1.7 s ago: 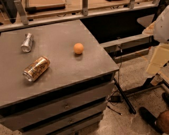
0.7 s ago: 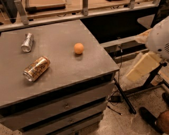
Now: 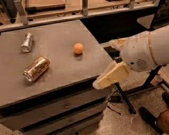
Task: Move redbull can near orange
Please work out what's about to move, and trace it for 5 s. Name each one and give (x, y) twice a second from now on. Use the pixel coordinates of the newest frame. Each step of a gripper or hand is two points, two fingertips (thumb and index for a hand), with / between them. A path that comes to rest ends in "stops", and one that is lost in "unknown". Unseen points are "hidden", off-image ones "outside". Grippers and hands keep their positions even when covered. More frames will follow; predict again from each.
robot gripper: (94, 86)/(109, 42) (76, 94)/(92, 50) (64, 100)/(82, 55) (56, 104)/(77, 59) (40, 106)/(66, 63) (25, 100)/(55, 61) (15, 94)/(49, 58) (8, 89)/(46, 56) (5, 87)/(44, 54) (1, 85)/(39, 53) (0, 82)/(31, 52)
human hand: outside (163, 30)/(166, 28) (162, 31)/(166, 28) (162, 32)/(165, 29) (162, 32)/(165, 29) (162, 31)/(166, 29) (162, 31)/(166, 29) (161, 32)/(165, 30) (161, 33)/(164, 31) (161, 33)/(164, 30) (161, 32)/(165, 29)

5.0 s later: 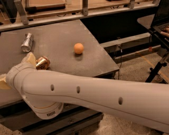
robot gripper: (0, 82)/(31, 52) (0, 73)/(34, 47) (0, 63)/(38, 42) (5, 58)/(45, 41) (5, 56)/(44, 40) (7, 52)/(45, 40) (8, 49)/(42, 39) (13, 48)/(39, 41) (20, 46)/(36, 43) (24, 44)/(32, 43) (25, 40)/(32, 41)

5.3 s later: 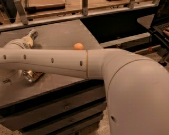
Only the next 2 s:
silver Red Bull can: (29, 38) (32, 37) (37, 39) (92, 35) hidden
robot gripper: (26, 37)/(31, 39) (28, 36)/(33, 39) (30, 38)/(35, 41) (28, 43)/(32, 46) (27, 47)/(31, 50)

